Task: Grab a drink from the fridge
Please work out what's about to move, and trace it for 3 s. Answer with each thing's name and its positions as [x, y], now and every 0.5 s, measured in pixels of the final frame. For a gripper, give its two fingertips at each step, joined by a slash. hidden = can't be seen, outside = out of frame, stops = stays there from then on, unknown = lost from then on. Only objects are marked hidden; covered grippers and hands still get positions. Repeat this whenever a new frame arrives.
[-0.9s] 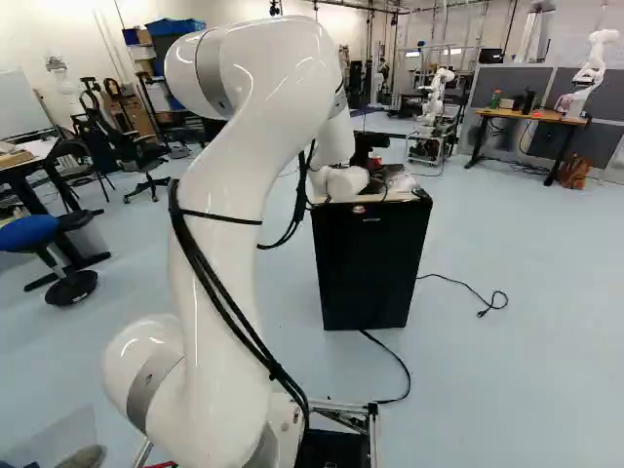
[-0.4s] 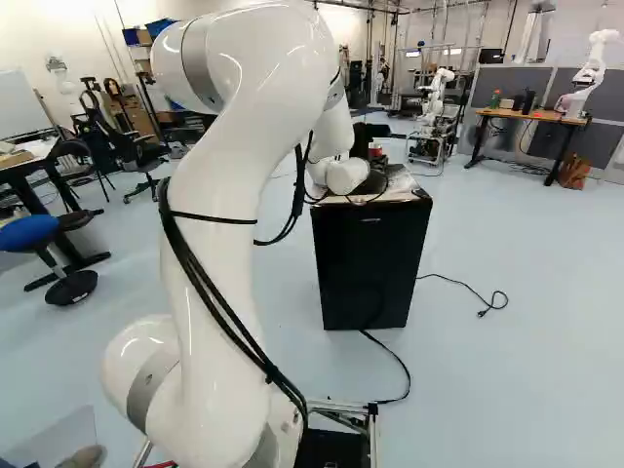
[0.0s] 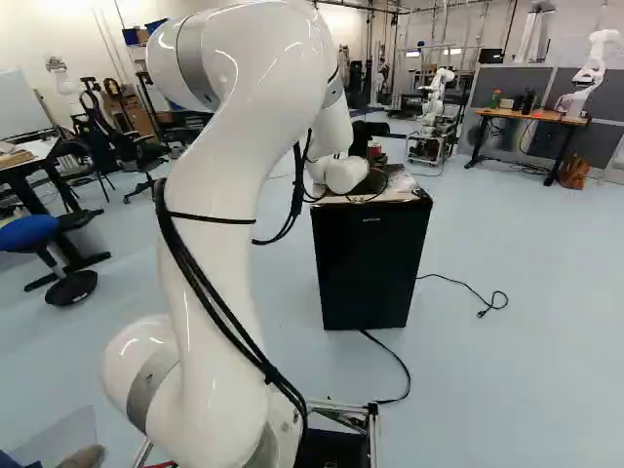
red soda can: [374, 152] [369, 151] [356, 156] [337, 167] [315, 180] [301, 196] [290, 213]
robot's right gripper: [372, 154]/[385, 155] [366, 155]/[379, 156] [354, 158]/[367, 160] [336, 166]/[350, 167] [314, 182]/[329, 183] [298, 199]/[314, 200] [289, 212]/[305, 213]

